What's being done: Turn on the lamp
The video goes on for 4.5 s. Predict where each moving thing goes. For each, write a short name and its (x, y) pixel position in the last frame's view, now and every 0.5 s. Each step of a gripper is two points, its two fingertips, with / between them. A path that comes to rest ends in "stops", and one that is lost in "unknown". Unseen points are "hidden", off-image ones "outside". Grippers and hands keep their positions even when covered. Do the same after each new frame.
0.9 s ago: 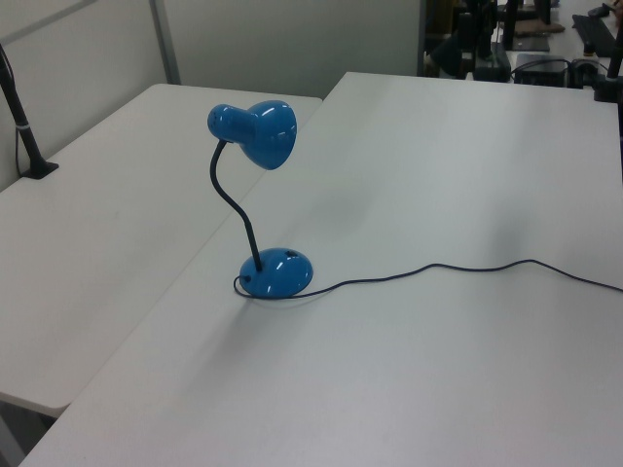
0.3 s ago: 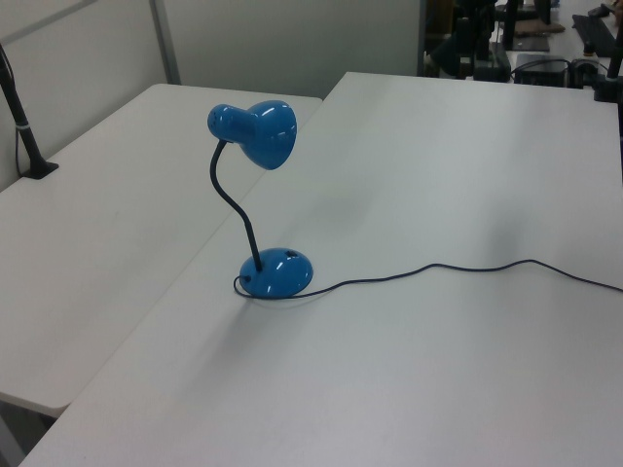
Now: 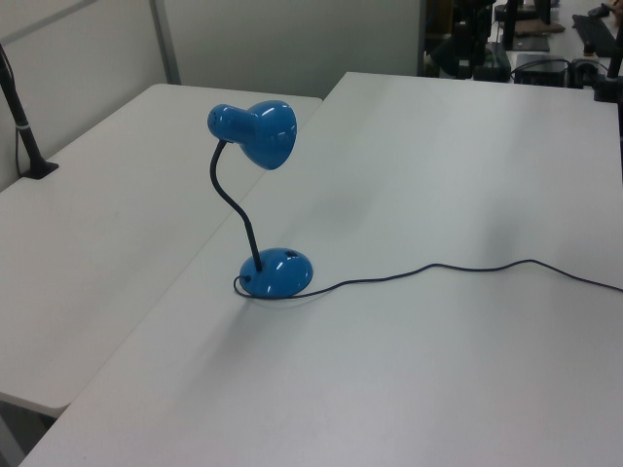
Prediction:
gripper: (478, 66)/(467, 79) (418, 129)/(418, 130) (352, 193)/(352, 193) (311, 221)/(311, 221) (289, 241)/(289, 242) (287, 243)/(287, 244) (286, 250)/(286, 250) (281, 253)/(281, 253) (322, 202)/(322, 203) (439, 104)/(435, 108)

